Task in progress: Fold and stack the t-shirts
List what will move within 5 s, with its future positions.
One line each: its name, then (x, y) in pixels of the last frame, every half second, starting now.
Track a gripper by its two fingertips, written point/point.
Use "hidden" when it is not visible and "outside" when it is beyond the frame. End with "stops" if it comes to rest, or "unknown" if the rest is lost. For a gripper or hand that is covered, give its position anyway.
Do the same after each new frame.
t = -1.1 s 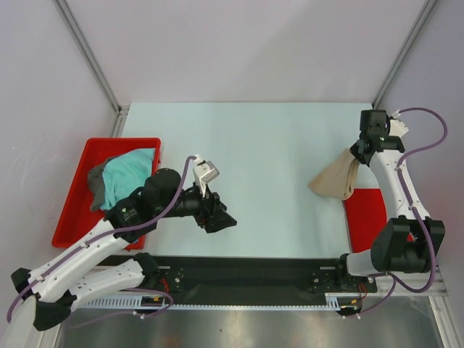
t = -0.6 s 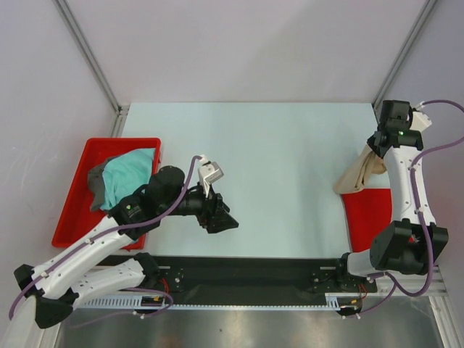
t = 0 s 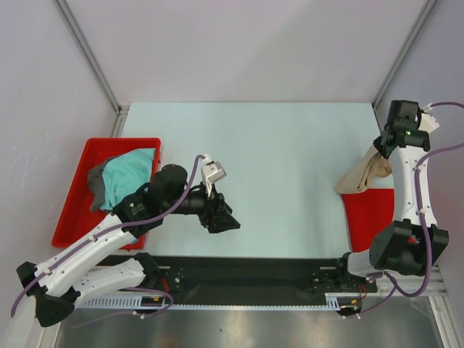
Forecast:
tan t-shirt: (365, 173) (372, 175) (375, 180) (371, 194) (372, 208) (378, 216) (380, 218) stops
robot's left gripper: (232, 211)/(240, 224) (233, 211)/(240, 225) (233, 212)/(240, 226) (234, 214)/(240, 227) (234, 216)/(240, 230) (234, 216)/(239, 230) (235, 217)/(240, 228) (263, 198)/(267, 202) (261, 195)/(265, 200) (256, 198)/(261, 202) (256, 198)/(260, 203)
robot's right gripper: (385, 151)/(385, 151) (392, 152)/(392, 152) (397, 162)/(397, 162) (401, 183)/(401, 183) (399, 219)/(399, 220) (400, 226)/(411, 248) (375, 197)/(392, 218) (346, 187)/(361, 198) (342, 189)/(352, 194) (350, 190)/(353, 191) (349, 188)/(349, 188)

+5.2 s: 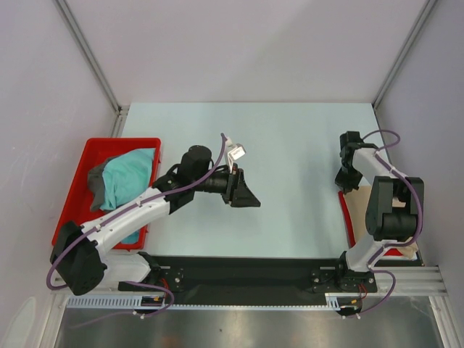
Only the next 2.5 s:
robot's left gripper: (256, 199)/(260, 203) (254, 204)/(257, 209) (251, 207)/(254, 212) (245, 209)/(248, 214) (243, 208)/(247, 214) (238, 208)/(242, 213)
robot's right gripper: (345, 192)/(345, 192) (373, 196)/(377, 201) (387, 232)/(387, 232) (371, 243)/(371, 243) (386, 235)/(386, 235) (395, 238)/(395, 238)

